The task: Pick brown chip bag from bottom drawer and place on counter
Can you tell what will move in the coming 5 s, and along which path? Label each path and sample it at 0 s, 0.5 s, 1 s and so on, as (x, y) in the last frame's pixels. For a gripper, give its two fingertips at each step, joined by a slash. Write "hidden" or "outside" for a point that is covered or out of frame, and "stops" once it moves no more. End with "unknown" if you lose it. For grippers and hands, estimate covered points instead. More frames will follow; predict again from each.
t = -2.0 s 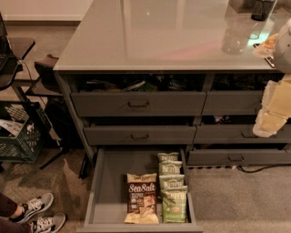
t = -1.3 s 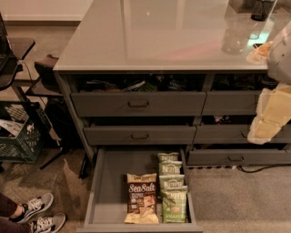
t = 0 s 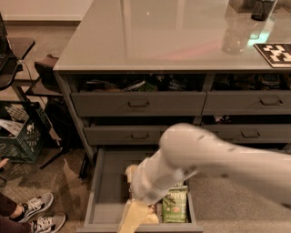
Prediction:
robot gripper with yellow fingers: (127, 171)/(122, 231) (129, 184)/(114, 231) (129, 188)/(112, 231) (128, 187)/(115, 229) (128, 186)/(117, 227) (131, 172)/(126, 219) (134, 157)/(130, 208) (138, 148)/(132, 197) (141, 146)/(133, 194) (142, 148)/(135, 192) (141, 153)/(136, 194)

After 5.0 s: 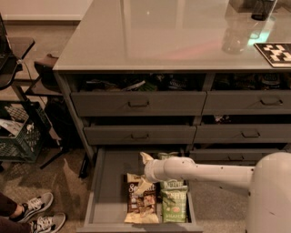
robot gripper with yellow fingers: (141, 153)/(136, 194) (147, 159)/(143, 198) (152, 166)/(147, 203) (154, 170)/(149, 207) (151, 174)/(146, 210) (147, 180)/(142, 214) (143, 185)/(139, 218) (143, 187)/(139, 217) (142, 189)/(139, 211) (142, 192)/(140, 204) (142, 193)/(140, 201)

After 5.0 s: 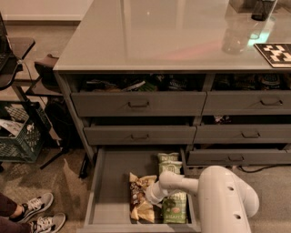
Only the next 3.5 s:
brown chip bag: (142, 198) (139, 192) (141, 187) (147, 182) (152, 170) (158, 159) (161, 152) (164, 136)
robot gripper with yellow fingers: (142, 193)/(140, 201) (138, 186)/(137, 193) (142, 183)/(141, 189) (148, 178)/(147, 184) (154, 167)/(153, 173) (159, 155)/(158, 162) (162, 147)/(161, 155) (164, 131)/(163, 140)

